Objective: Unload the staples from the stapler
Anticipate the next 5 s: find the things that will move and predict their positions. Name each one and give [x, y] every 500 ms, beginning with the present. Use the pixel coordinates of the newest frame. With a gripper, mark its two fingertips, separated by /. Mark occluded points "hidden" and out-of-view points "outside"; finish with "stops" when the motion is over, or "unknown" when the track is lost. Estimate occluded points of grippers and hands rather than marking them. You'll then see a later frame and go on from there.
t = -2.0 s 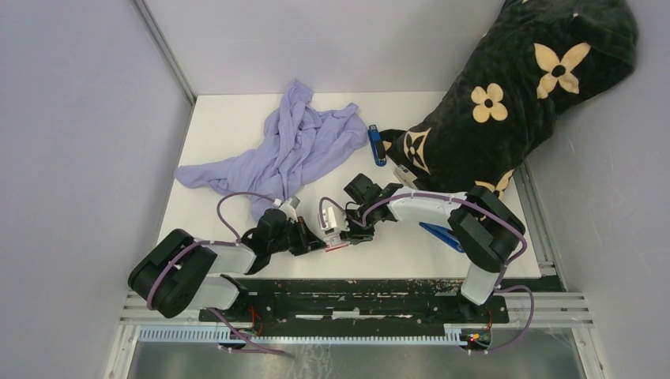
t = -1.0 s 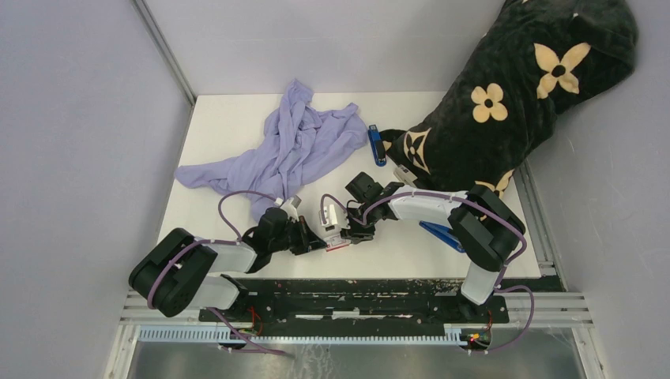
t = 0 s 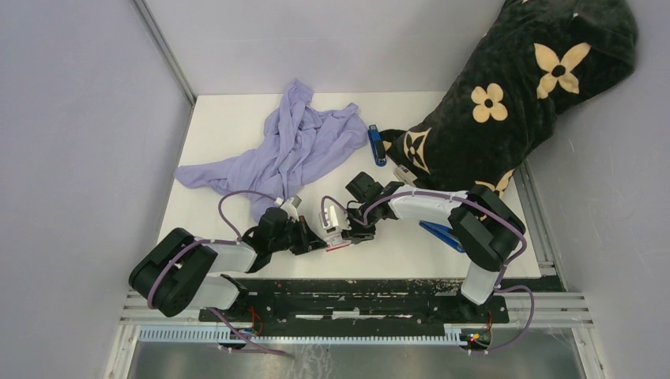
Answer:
robot's right gripper: [355, 241]/[352, 231] [355, 241]/[352, 232] [354, 242]/[351, 232] [354, 242]/[351, 232] [354, 242]/[350, 233] [353, 243]/[349, 233] [355, 241]/[351, 231] [359, 238]/[356, 228] [361, 236]/[358, 226] [361, 233]/[359, 223] [364, 229]/[362, 219]

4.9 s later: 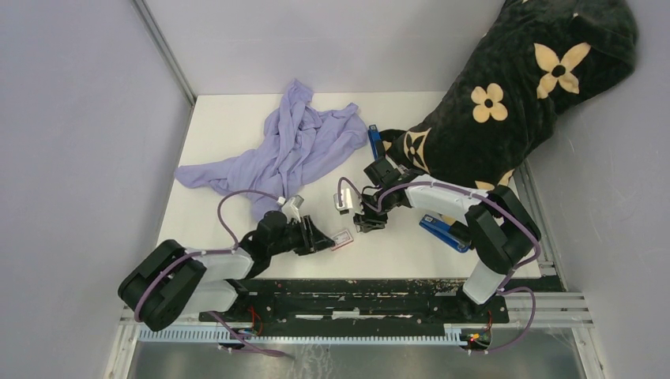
robot's left gripper: [328, 243]/[334, 242] [312, 227]/[322, 226] [320, 242]/[326, 240] [323, 244]/[327, 242] [328, 242]/[330, 240] [330, 239]/[330, 239] stops

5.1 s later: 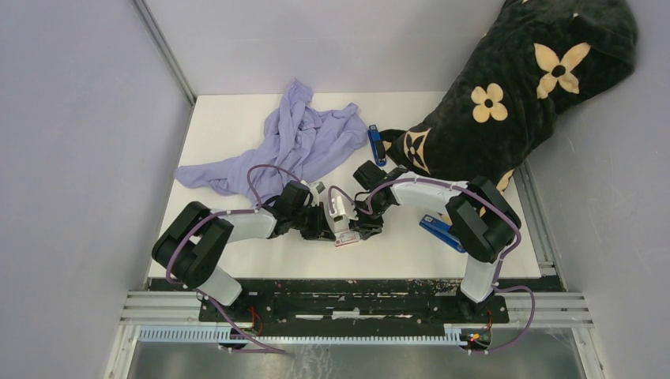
small red and white staple box: [348, 237] [348, 237] [347, 237] [347, 237] [346, 237] [345, 237] [345, 237] [341, 240] [337, 240] stops
robot's right gripper: [362, 237]/[360, 228] [362, 237]/[360, 227] [362, 237]/[360, 228] [362, 237]/[360, 228] [361, 237]/[359, 228] [361, 236]/[359, 228] [360, 237]/[359, 228] [357, 236]/[355, 227] [356, 235]/[354, 226] [355, 231]/[354, 222] [355, 223]/[356, 209]

